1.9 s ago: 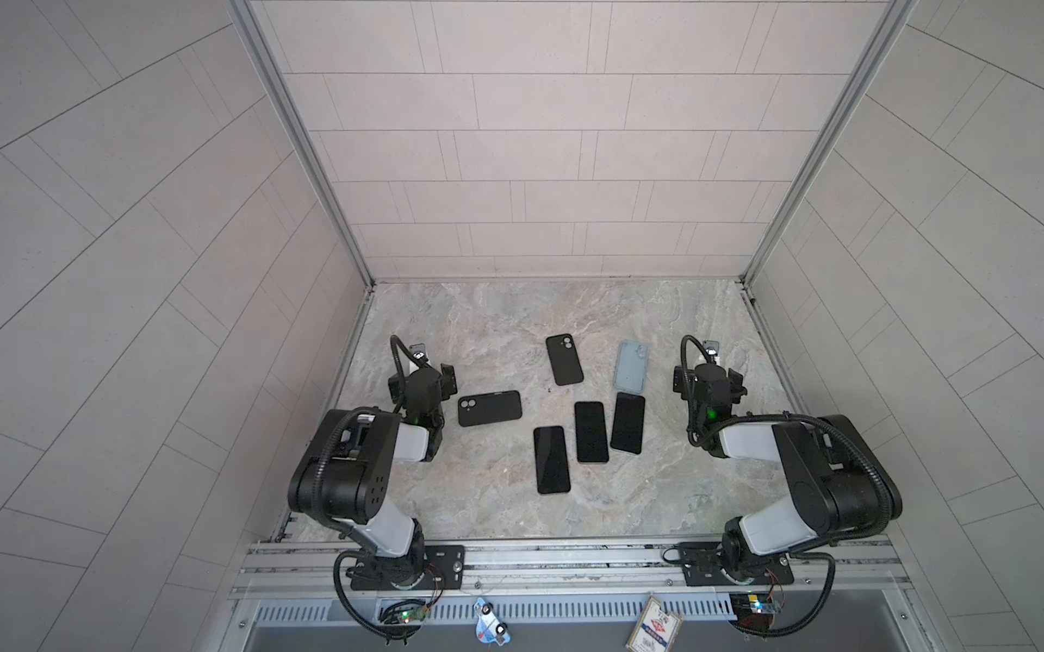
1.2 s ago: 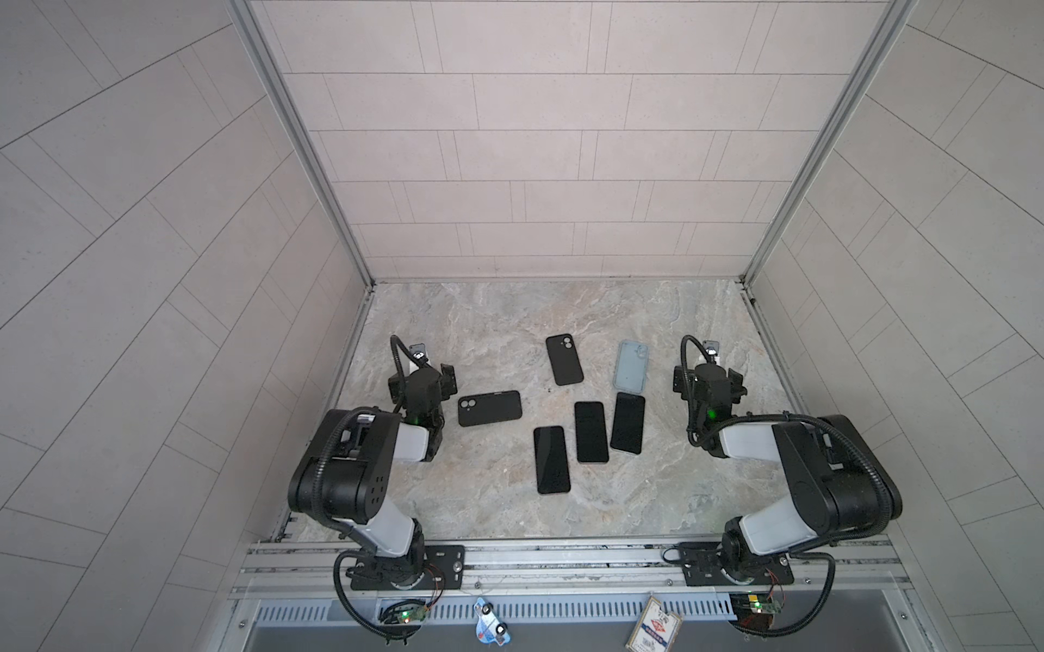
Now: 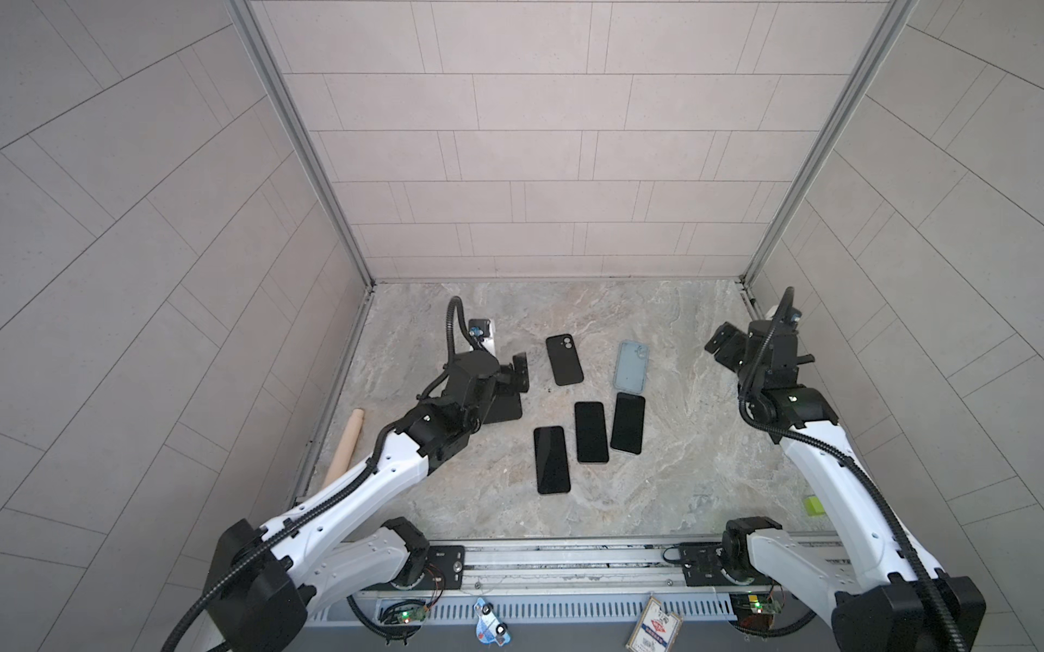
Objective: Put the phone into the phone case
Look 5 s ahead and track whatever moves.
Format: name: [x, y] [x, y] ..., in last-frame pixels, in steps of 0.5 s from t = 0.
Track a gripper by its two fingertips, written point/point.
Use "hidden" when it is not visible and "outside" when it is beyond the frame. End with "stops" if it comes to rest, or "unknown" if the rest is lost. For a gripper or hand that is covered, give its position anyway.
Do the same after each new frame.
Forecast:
black phone case: [489, 407] [489, 407] [489, 407] [489, 407] [489, 401] [488, 370] [490, 393] [491, 417] [493, 435] stops
left gripper: [468, 355]/[520, 355] [460, 411]/[493, 427] [452, 406]/[463, 419] [451, 406]/[465, 411] [451, 401]/[464, 404] [449, 367]/[462, 370] [452, 377]/[468, 385] [456, 388]/[474, 399] [454, 397]/[477, 410] [430, 402]/[467, 408] [411, 406]/[458, 406]
right gripper: [718, 329]/[799, 355] [579, 476]/[584, 434] [581, 478]/[584, 437] [584, 478]/[587, 437] [592, 477]/[604, 435] [610, 474]/[656, 427] [608, 474]/[655, 426] [607, 473]/[653, 426] [599, 474]/[643, 429] [565, 483]/[598, 444] [537, 491]/[561, 457]

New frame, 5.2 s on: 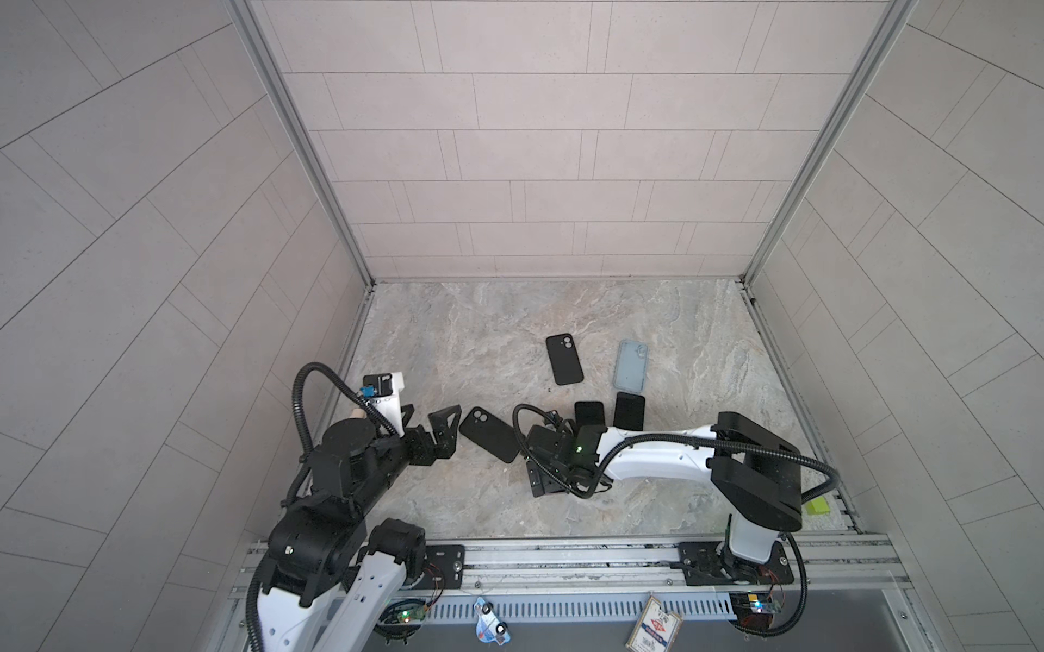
large black phone: [551, 460] [551, 460] [551, 460] [565, 448] [567, 442] [566, 434] [564, 425] [563, 413] [568, 385] [573, 373] [576, 370]
left gripper: [411, 406]/[458, 406] [411, 406]/[458, 406] [414, 407]/[462, 407] [500, 419]/[515, 404] [536, 421]/[543, 413] [534, 414]/[541, 405] [532, 407]/[539, 398] [531, 397]/[537, 388] [534, 372]/[539, 365] [535, 361]/[540, 353] [537, 358]/[542, 352]
right gripper: [535, 492]/[559, 458] [530, 494]/[561, 476] [538, 486]/[563, 474] [566, 478]/[579, 467] [578, 475]/[588, 463] [593, 468]/[597, 453] [607, 461]/[606, 443] [620, 450]/[614, 431] [617, 420]/[615, 408] [606, 402]/[611, 389] [602, 386]/[603, 377]

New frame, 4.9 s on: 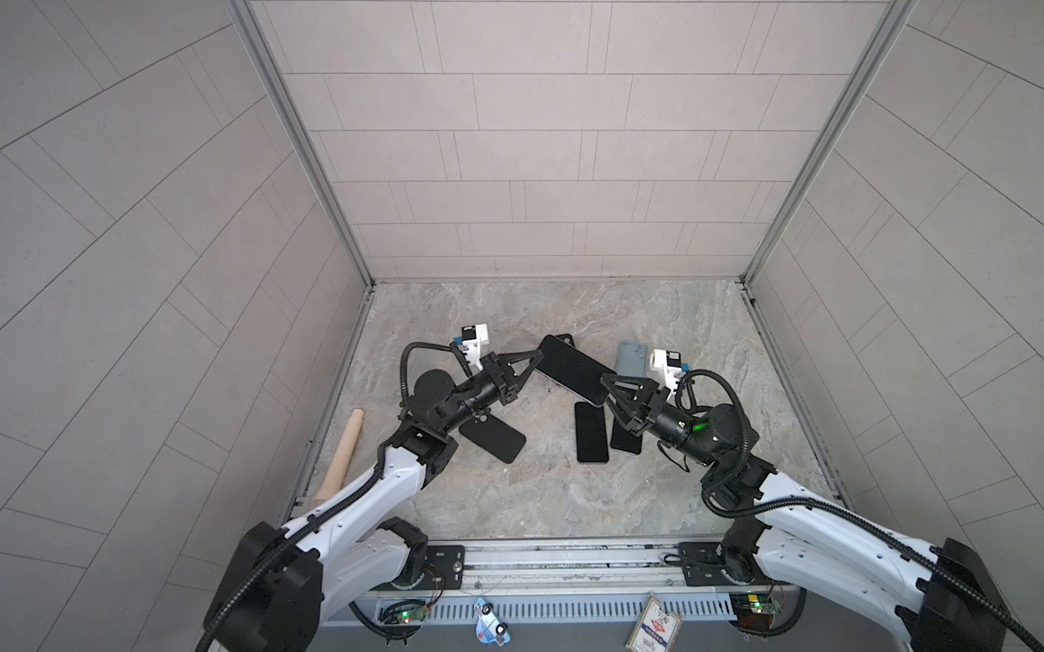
black phone case: [493, 435] [493, 435] [493, 435] [493, 435] [491, 432] [491, 416] [507, 411] [509, 411] [513, 417] [527, 431] [556, 447]
large black phone: [576, 370] [578, 369] [584, 376] [607, 398] [613, 416] [613, 410] [618, 411] [625, 422] stops
left gripper: [537, 359]/[542, 352] [539, 355]/[543, 348] [531, 363]/[536, 352] [489, 399]/[502, 383] [468, 426]/[482, 421] [462, 416]/[484, 410] [465, 422]/[487, 413] [466, 426]/[488, 416] [470, 424]/[492, 416] [489, 425]/[509, 424] [524, 427]/[543, 435]
right gripper: [602, 386]/[604, 377] [601, 385]/[603, 378] [607, 392]/[610, 385] [629, 413]/[632, 405] [633, 429]/[637, 421] [634, 422]/[639, 414] [638, 423]/[643, 416] [647, 435]/[651, 429] stops

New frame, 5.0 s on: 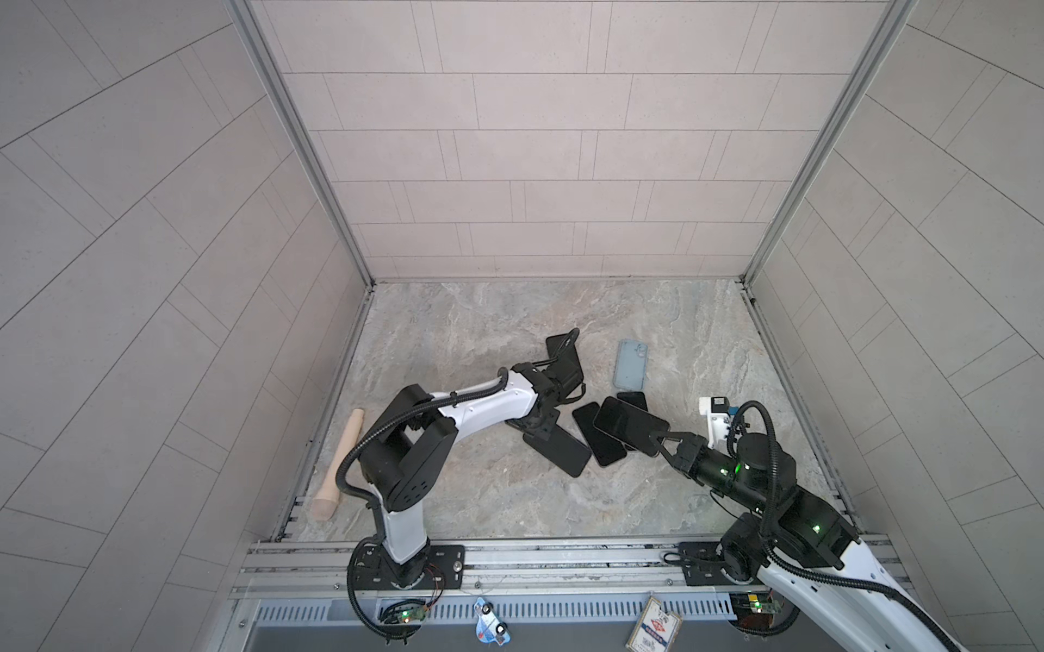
large black phone: [631, 425] [635, 424] [623, 430] [610, 415] [585, 405] [574, 417] [569, 434] [563, 452] stops
left gripper: [524, 427]/[543, 435] [516, 437]/[537, 445] [507, 435]/[528, 443] [505, 374]/[527, 375] [513, 354]/[535, 349] [518, 374]/[536, 366] [521, 402]/[535, 392] [524, 430]/[533, 417] [524, 432]/[532, 419] [518, 441]/[526, 430] [516, 446]/[524, 433]
right gripper: [651, 438]/[656, 432] [654, 438]/[659, 432] [646, 442]/[651, 435] [630, 425]/[635, 419] [604, 410]/[608, 404] [593, 422]/[596, 415] [586, 441]/[589, 433] [579, 460]/[582, 452] stops

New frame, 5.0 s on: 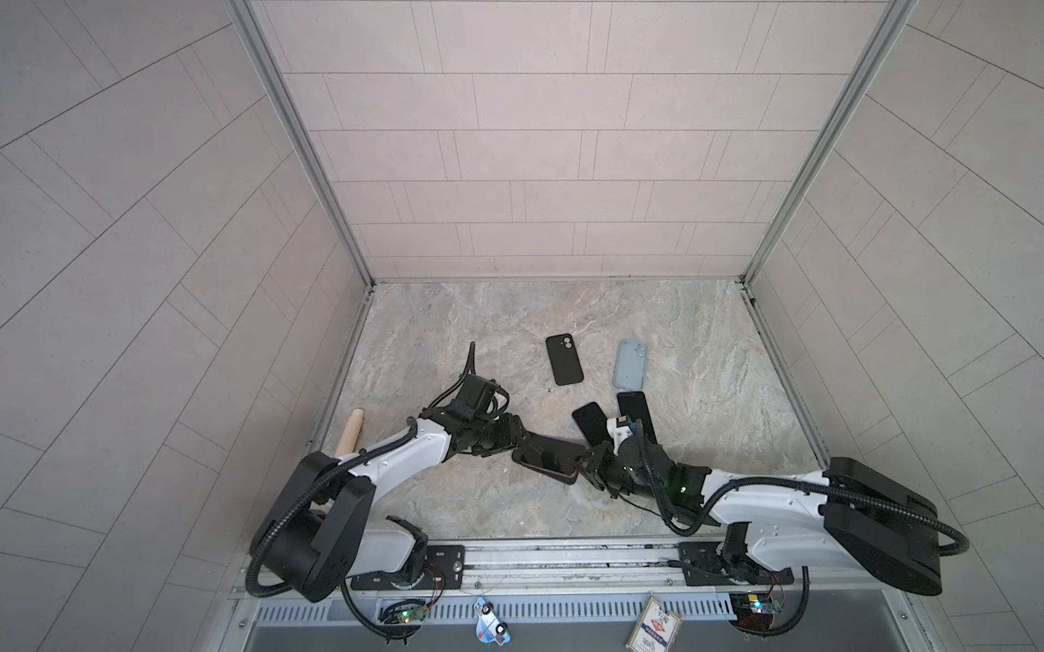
large black phone: [556, 455] [555, 456] [549, 455] [542, 452] [538, 452] [536, 452] [535, 452] [535, 453] [537, 455] [548, 460] [551, 462]
right gripper: [576, 465]/[579, 456] [577, 469]/[581, 461] [572, 470]/[577, 460] [565, 467]/[570, 457] [560, 466]/[565, 456] [559, 465]/[564, 455] [558, 465]/[563, 454] [556, 468]/[564, 450] [545, 458]/[563, 439] [559, 452]/[571, 433] [573, 458]/[580, 440]

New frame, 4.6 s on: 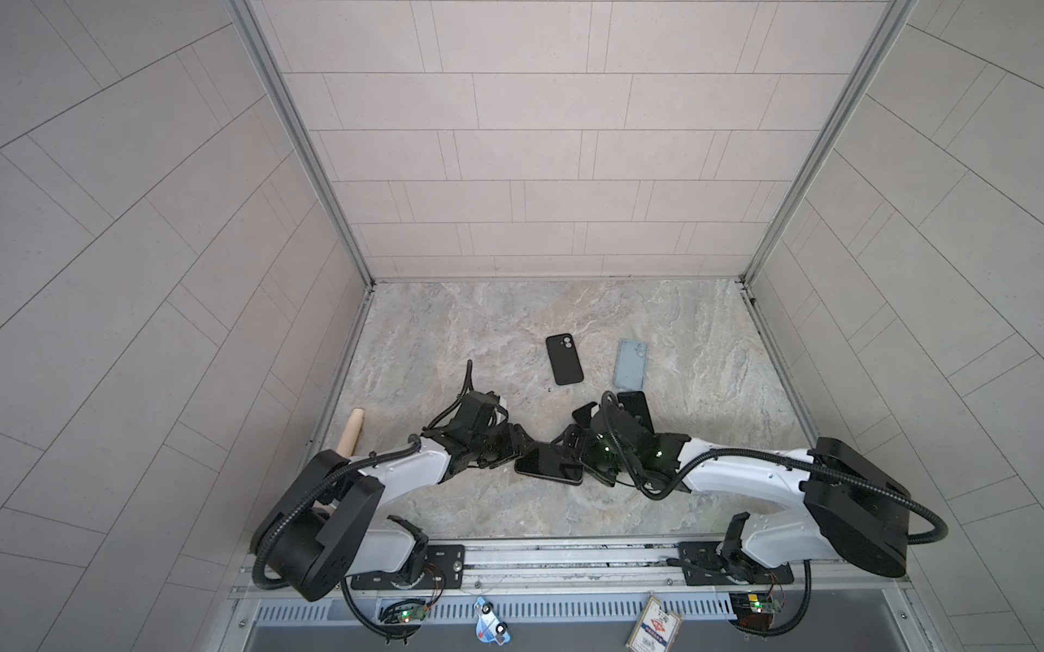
left gripper: [516, 460]/[533, 447] [516, 462]/[531, 450] [517, 464]/[529, 453] [517, 465]/[529, 453] [519, 465]/[532, 453] [519, 465]/[532, 453] [519, 465]/[532, 453] [516, 463]/[527, 452] [513, 462]/[524, 450] [511, 460]/[522, 448] [502, 450]/[512, 438]
right gripper: [561, 452]/[573, 432] [574, 459]/[581, 441] [588, 466]/[590, 450] [590, 467]/[591, 449] [582, 471]/[584, 452] [587, 471]/[589, 452] [586, 471]/[587, 452] [581, 470]/[583, 452] [573, 469]/[575, 452] [564, 468]/[568, 452] [550, 458]/[556, 445]

